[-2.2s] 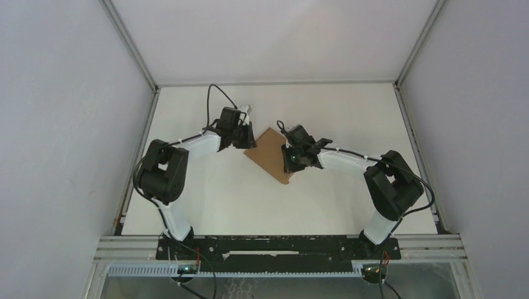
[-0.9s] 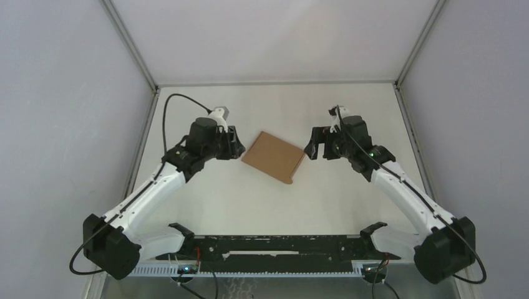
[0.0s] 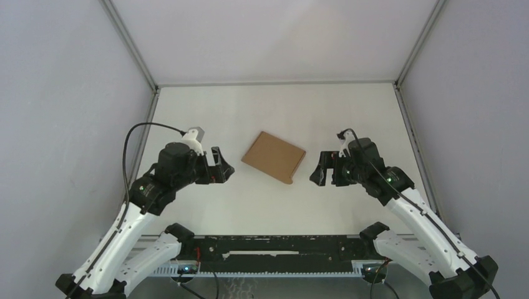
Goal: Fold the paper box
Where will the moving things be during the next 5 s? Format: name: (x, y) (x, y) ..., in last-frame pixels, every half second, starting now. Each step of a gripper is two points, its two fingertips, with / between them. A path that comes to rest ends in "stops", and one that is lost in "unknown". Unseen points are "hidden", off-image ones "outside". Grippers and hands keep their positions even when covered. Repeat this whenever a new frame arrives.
brown cardboard box: (274, 157) (274, 157) (274, 157) (274, 157) (274, 157) (274, 157) (274, 157) (274, 157) (281, 161) (281, 164) (281, 166)
robot's left gripper: (212, 169)/(233, 169) (218, 168)/(239, 164) (219, 171)/(240, 165) (213, 150)/(234, 142) (227, 138)/(245, 131) (236, 136)/(252, 131) (240, 142)/(255, 137) (249, 145)/(265, 142) (256, 156)/(273, 155) (256, 169)/(274, 169) (252, 173)/(269, 173)
robot's right gripper: (311, 178)/(331, 177) (306, 185)/(326, 185) (304, 188)/(322, 189) (300, 175)/(317, 178) (292, 161)/(308, 165) (287, 151)/(302, 156) (285, 144)/(300, 148) (289, 147)/(306, 151) (295, 154)/(311, 159) (295, 155)/(311, 160) (297, 162)/(312, 168)

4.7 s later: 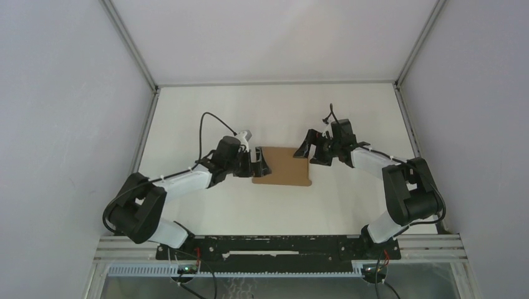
brown cardboard box: (281, 166) (281, 166) (281, 166) (282, 167) (282, 167) (282, 168) (282, 168) (282, 167) (281, 167) (280, 171) (280, 177)
robot's right gripper: (295, 155)/(310, 161) (295, 165)/(311, 170) (292, 171)/(308, 176) stops

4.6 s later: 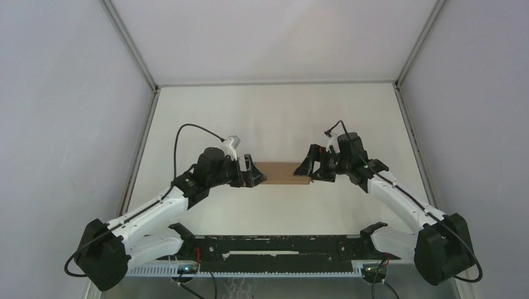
brown cardboard box: (280, 173) (280, 179) (279, 183) (279, 183) (279, 183) (279, 183) (278, 183) (276, 183) (275, 185) stops
robot's right gripper: (294, 173)/(309, 177) (292, 174)/(307, 177) (294, 180)/(311, 184) (293, 183)/(309, 186) (291, 182)/(307, 186) stops

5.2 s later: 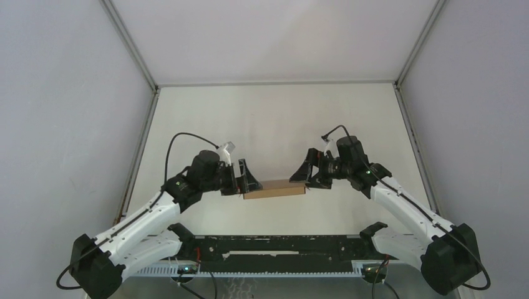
brown cardboard box: (274, 189) (273, 188) (274, 188) (273, 188) (272, 187) (274, 183) (274, 179) (274, 176) (273, 173) stops
robot's left gripper: (245, 189)/(262, 186) (245, 191)/(262, 188) (245, 190)/(262, 187) (244, 189)/(260, 183) (244, 185)/(259, 178) (245, 182)/(261, 174) (245, 179)/(260, 170) (245, 174)/(260, 164) (245, 171)/(259, 161) stops
robot's right gripper: (290, 180)/(303, 185) (288, 176)/(302, 181) (288, 177)/(302, 182) (288, 177)/(302, 182) (289, 176)/(302, 182) (290, 174)/(303, 181) (289, 169)/(301, 177) (289, 165)/(302, 174) (289, 161)/(301, 171) stops

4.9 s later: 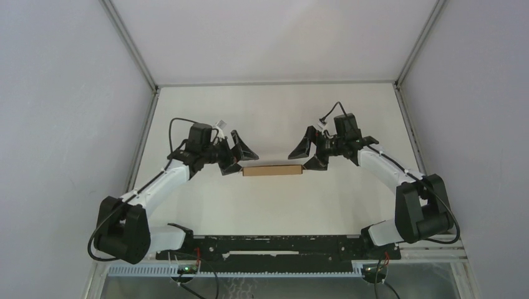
robot's left gripper: (245, 168)/(258, 157) (245, 167)/(257, 156) (245, 170)/(256, 159) (244, 174)/(255, 162) (245, 174)/(255, 161) (245, 173)/(255, 160) (244, 172)/(254, 159) (244, 171)/(254, 157) (243, 170)/(252, 156) (240, 166)/(249, 152) (233, 161)/(242, 148)
robot's right gripper: (288, 157)/(300, 167) (290, 160)/(302, 171) (290, 162)/(302, 172) (288, 155)/(300, 166) (289, 155)/(301, 166) (288, 151)/(300, 163) (288, 149)/(299, 160) (289, 148)/(300, 160) (293, 146)/(303, 158) (294, 145)/(305, 157) (312, 136)/(323, 149)

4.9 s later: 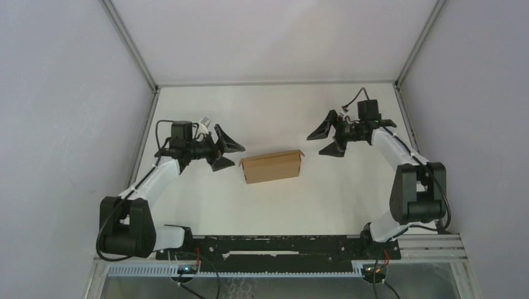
robot's left gripper: (235, 162)/(244, 149) (223, 157)/(233, 145) (214, 152)/(227, 144) (212, 148)/(226, 142) (209, 140)/(225, 136) (219, 134)/(238, 136) (216, 133)/(227, 134) (209, 135)/(232, 136) (211, 127)/(233, 126) (219, 117)/(241, 119) (216, 129)/(237, 130)
robot's right gripper: (309, 138)/(319, 151) (335, 110)/(345, 122) (315, 132)/(334, 135) (330, 124)/(354, 123) (322, 124)/(345, 126) (313, 136)/(315, 135) (306, 144)/(310, 141) (297, 147)/(315, 138) (313, 126)/(337, 123) (295, 135)/(315, 130) (299, 147)/(314, 141)

